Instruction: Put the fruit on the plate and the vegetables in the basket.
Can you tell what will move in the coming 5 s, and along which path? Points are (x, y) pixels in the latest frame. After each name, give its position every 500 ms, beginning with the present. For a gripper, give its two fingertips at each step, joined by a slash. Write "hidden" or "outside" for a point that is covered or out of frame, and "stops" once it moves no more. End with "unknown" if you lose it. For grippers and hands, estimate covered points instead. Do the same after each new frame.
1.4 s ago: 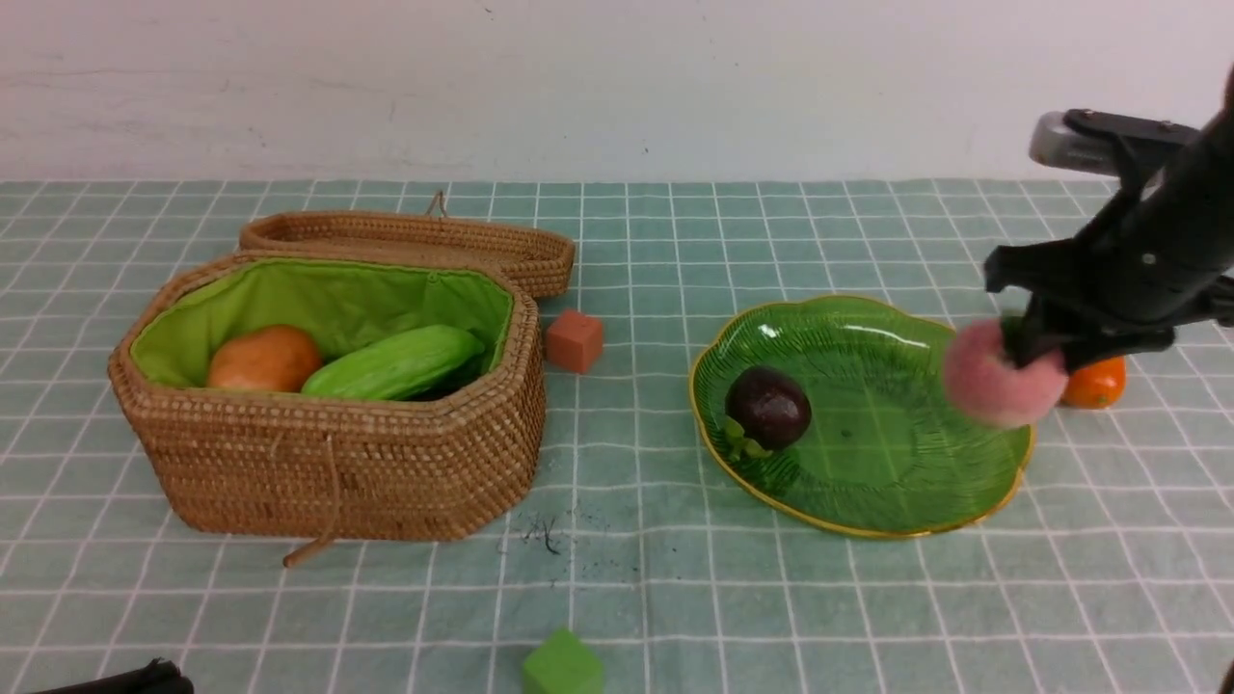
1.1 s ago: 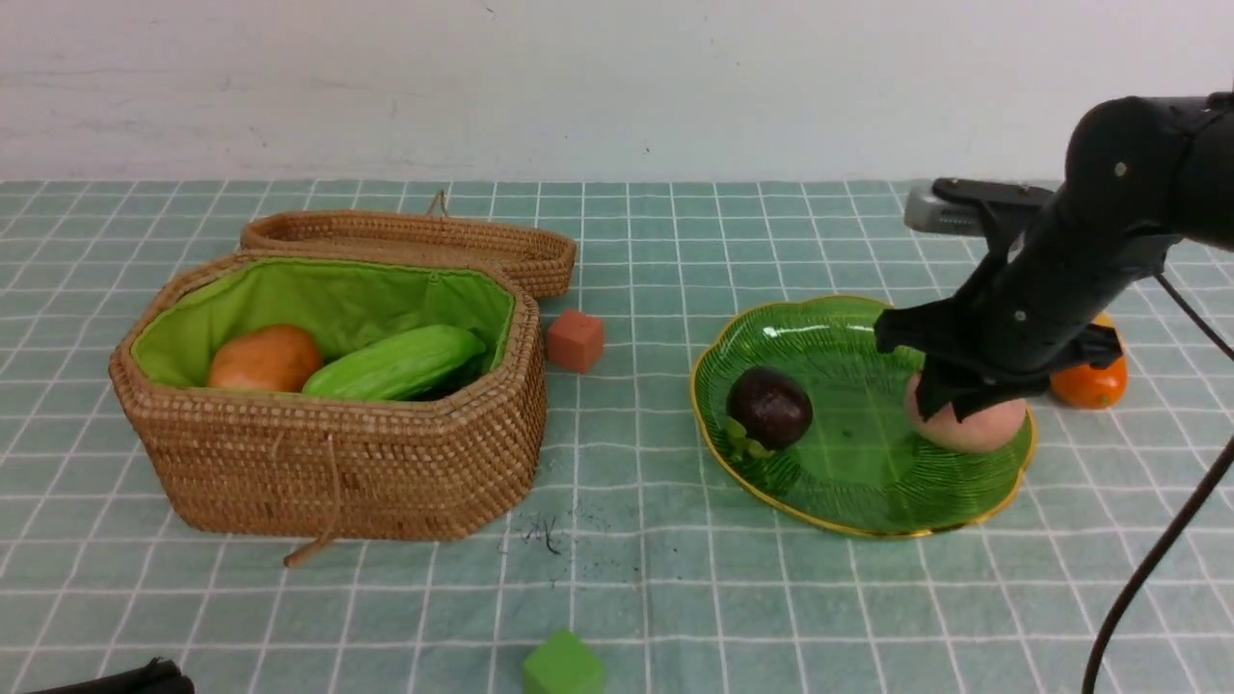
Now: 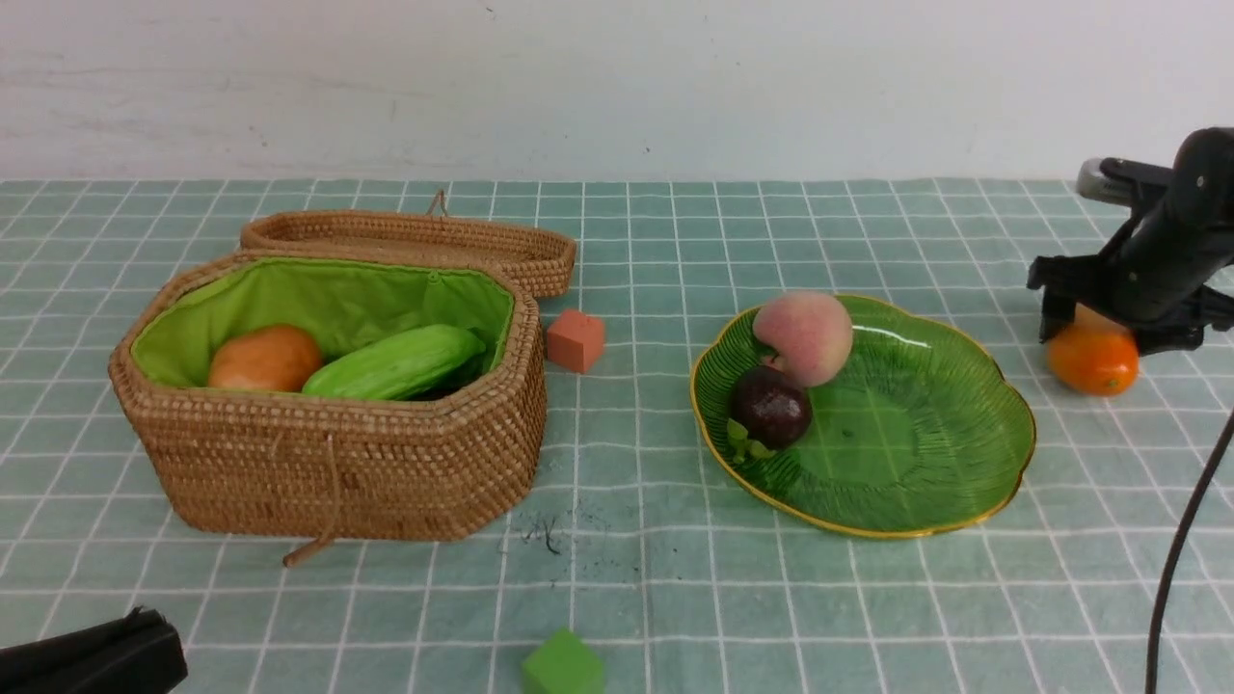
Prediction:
pink peach: (802, 339) (815, 342) (827, 345) (835, 345) (836, 341) stops
orange mango: (1091, 351) (1041, 382) (990, 413) (954, 428) (940, 420) (925, 412) (917, 408) (921, 412) (926, 416) stops
robot's left gripper: (172, 647)/(172, 648) (170, 643)/(171, 644) (169, 642)/(171, 644) (169, 642)/(172, 645) (159, 692)/(159, 692) (142, 691)/(142, 691) (142, 691)/(142, 691) (142, 691)/(142, 691) outside outside outside
robot's right gripper: (1046, 328)/(1128, 345) (1050, 350)/(1125, 360) (934, 373)/(1018, 386) (884, 396)/(980, 410) (1183, 434)/(1190, 434) outside outside outside outside stops

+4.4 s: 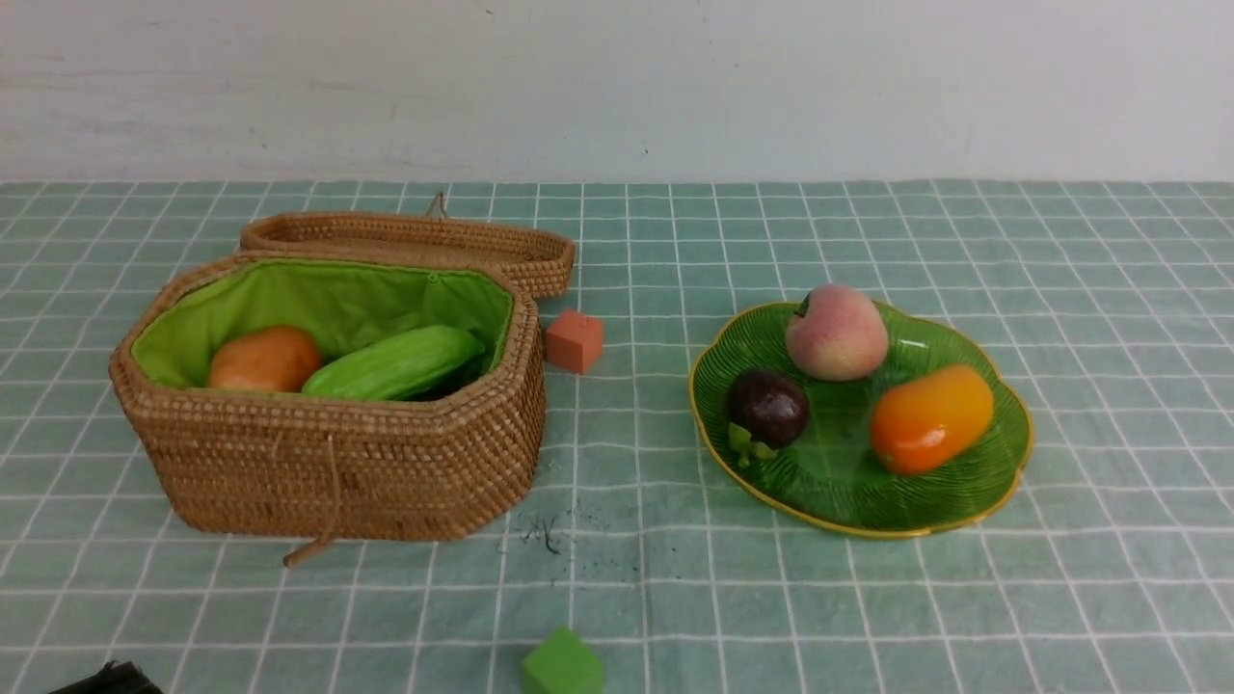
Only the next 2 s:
robot's left gripper: outside (23, 653)/(23, 653) outside stops

